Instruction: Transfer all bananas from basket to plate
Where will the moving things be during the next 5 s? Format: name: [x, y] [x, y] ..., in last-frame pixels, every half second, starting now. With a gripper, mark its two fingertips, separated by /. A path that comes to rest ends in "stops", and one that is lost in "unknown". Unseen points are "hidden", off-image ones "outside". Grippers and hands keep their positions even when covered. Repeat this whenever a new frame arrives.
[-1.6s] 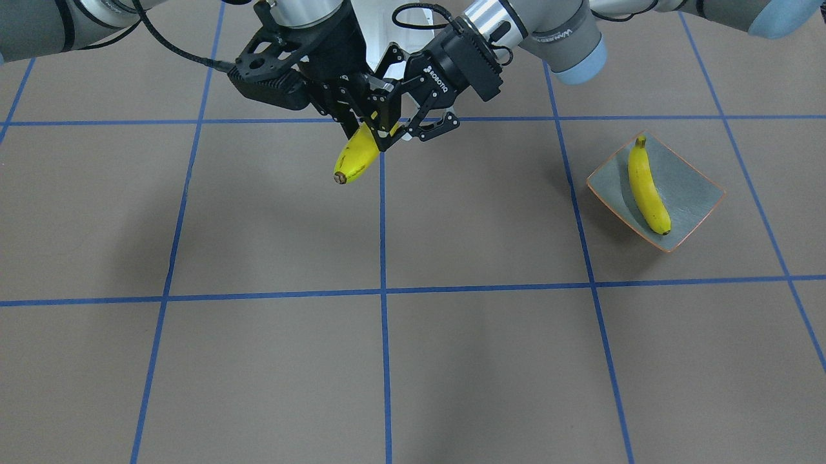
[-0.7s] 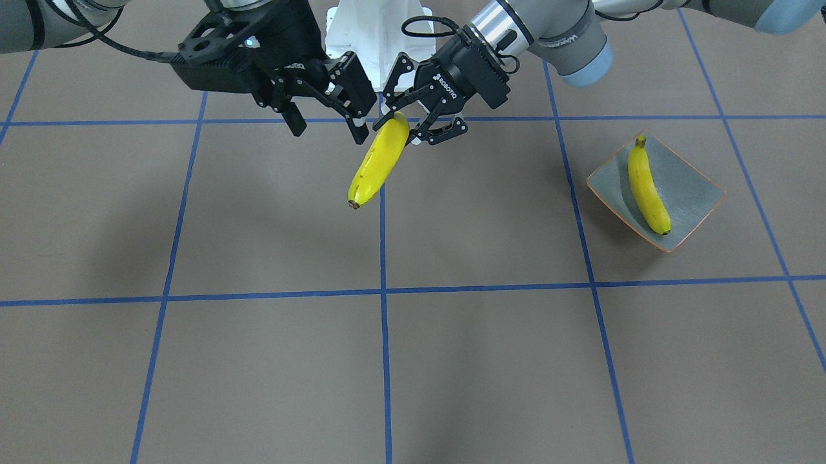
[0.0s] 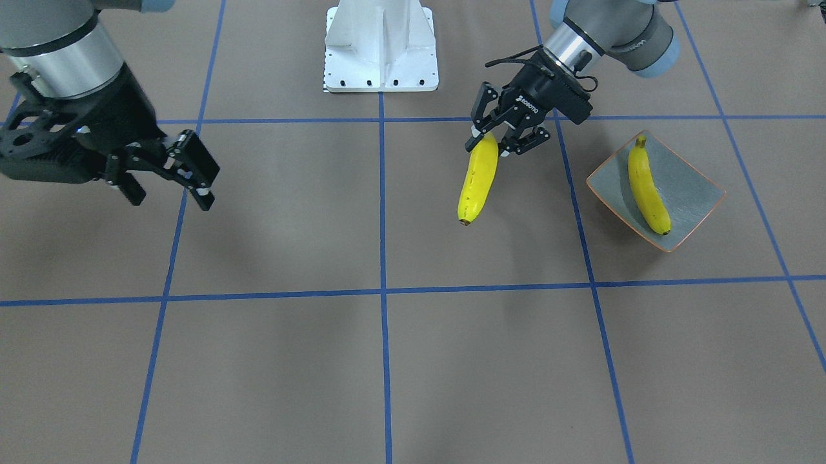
yellow banana: [479, 177] [556, 176] [633, 176] [696, 175] [721, 176] [711, 179] [701, 182] [693, 183] [687, 184] [677, 184] [664, 183]
robot's left gripper: [484, 163]/[466, 150] [560, 160]/[544, 153] [639, 156]/[624, 153] [701, 156]/[688, 153] [733, 168]/[719, 167] [727, 172]/[713, 173] [694, 169]/[679, 168] [694, 163]/[679, 163] [695, 162]/[679, 161] [704, 163]/[678, 160] [710, 160]/[675, 156]
robot's right gripper: [210, 205]/[147, 201] [74, 223]/[1, 227] [6, 226]/outside [2, 226]/outside [3, 226]/outside [3, 226]/outside stops

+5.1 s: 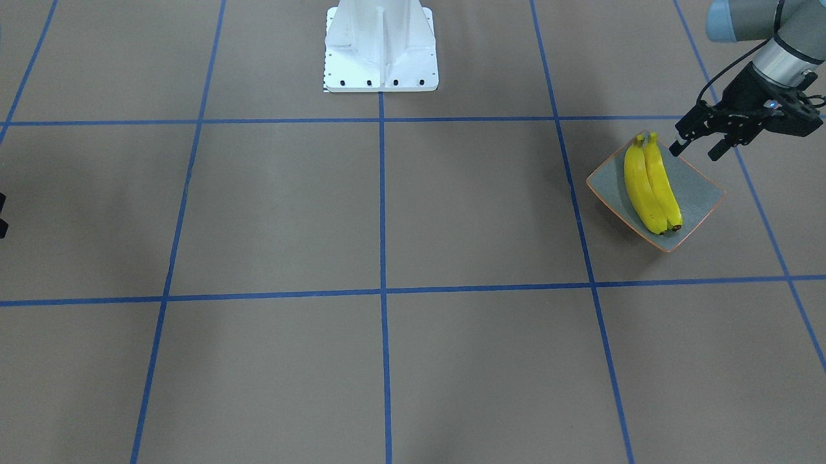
robot's right gripper: [1, 233]/outside outside outside outside outside outside outside outside outside outside outside

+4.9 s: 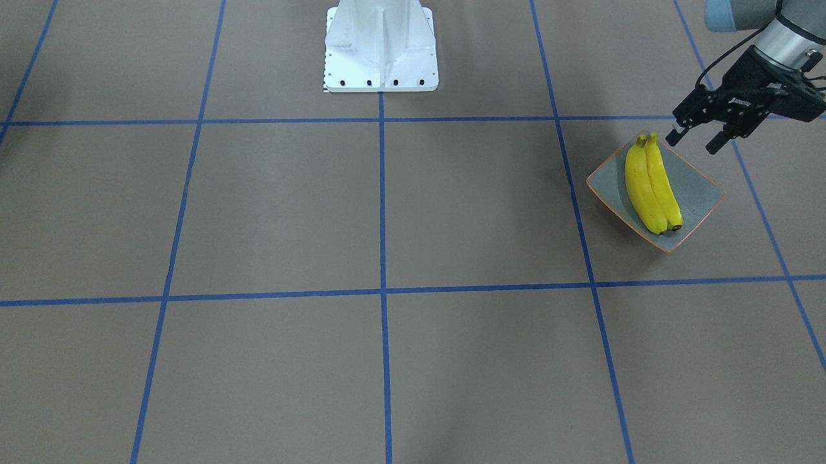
curved yellow banana: hidden hidden hidden hidden [0, 303] [88, 273] [232, 225] [319, 190] [380, 160] [401, 147] [410, 138]
robot's left gripper: [707, 153]/[670, 144] [707, 153]/[670, 144] [704, 154]/[666, 145] [671, 166]/[632, 148] [591, 162]/[554, 135] [522, 142]/[489, 116] [467, 140]/[436, 116] [447, 145]/[415, 123] [440, 154]/[407, 135] [434, 157]/[401, 139] [426, 159]/[398, 144]
robot's right gripper: outside outside outside outside outside [70, 207]/[41, 221] [238, 186]/[212, 199] [332, 153]/[307, 165] [379, 132]/[355, 146] [399, 119]/[375, 133] [405, 113]/[382, 128]

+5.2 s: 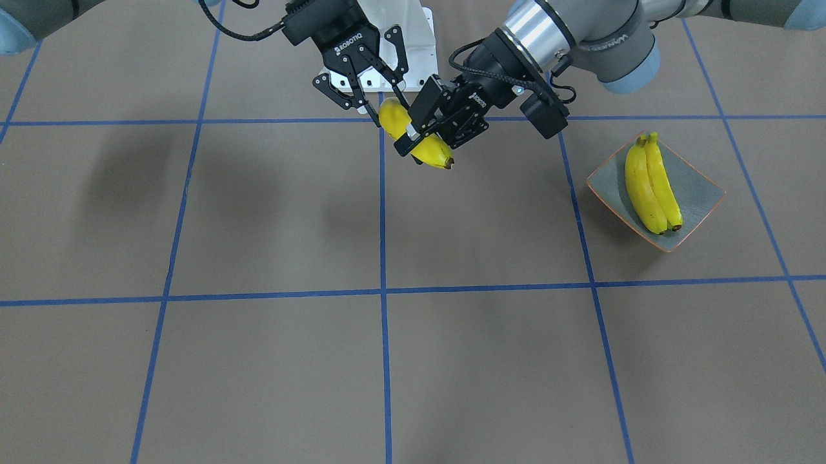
curved yellow banana: [414, 134] [416, 133] [419, 133] [450, 131] [493, 138] [553, 155] [612, 172] [644, 184] [637, 189] [632, 193] [632, 193]
robot's left gripper: [415, 158]/[400, 150] [414, 157]/[399, 149] [417, 158]/[402, 150] [437, 157]/[424, 150] [511, 163]/[500, 158] [593, 180]/[582, 181] [642, 197]/[630, 205] [668, 201]/[654, 210] [661, 199]/[642, 211] [668, 191]/[630, 208] [642, 165]/[600, 173]
robot's right gripper: [406, 113]/[382, 127] [412, 97]/[375, 121] [406, 89]/[355, 122] [325, 142]/[270, 172] [187, 223]/[124, 249] [52, 245]/outside [9, 252]/outside [8, 253]/outside [7, 255]/outside [6, 256]/outside outside

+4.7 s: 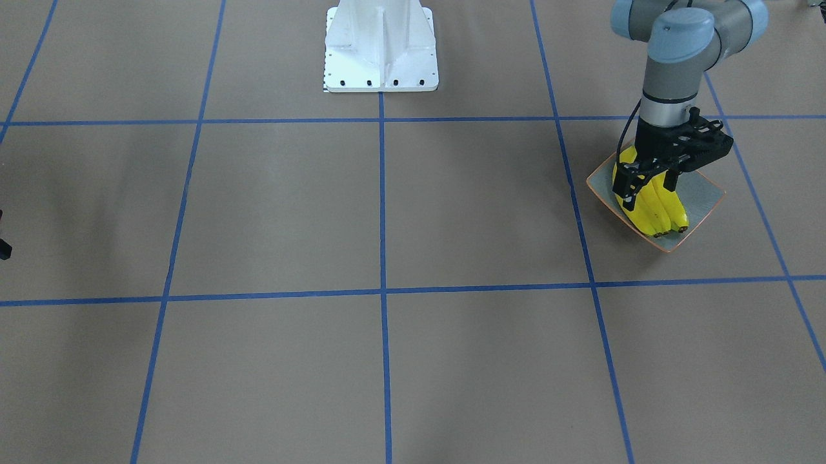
robot's left gripper: [664, 186]/[624, 201] [635, 159]/[592, 165] [626, 157]/[583, 161] stops
robot's right gripper: [2, 256]/outside outside outside outside outside outside outside outside outside outside outside

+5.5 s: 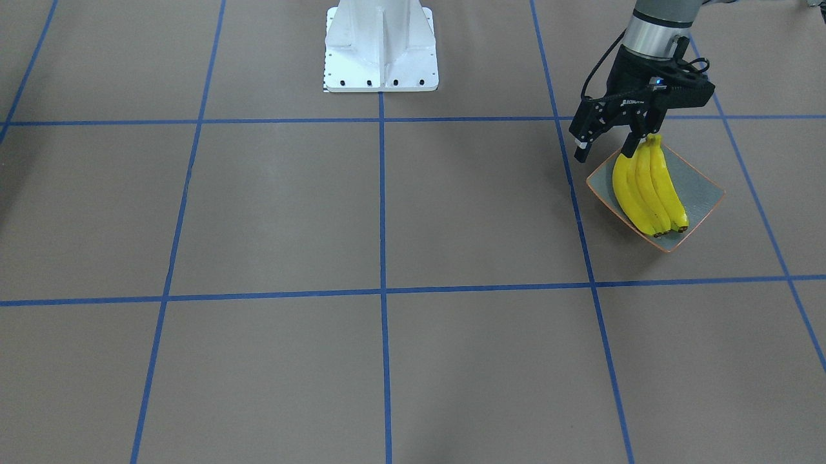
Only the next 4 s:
greenish-yellow banana: hidden hidden hidden [101, 248] [191, 213] [281, 179] [353, 150] [365, 138] [372, 129]
robot's left gripper: [625, 157]/[581, 161] [622, 156]/[578, 160] [607, 157]/[562, 157] [549, 147]/[502, 137] [461, 117]/[415, 88] [418, 108]/[377, 65] [411, 110]/[369, 66] [408, 109]/[367, 65] [399, 106]/[365, 69]
robot's right gripper: outside outside outside [120, 253]/[96, 258] [221, 216]/[201, 217] [313, 189]/[293, 190] [371, 160]/[351, 163] [381, 145]/[361, 149] [389, 131]/[369, 136]

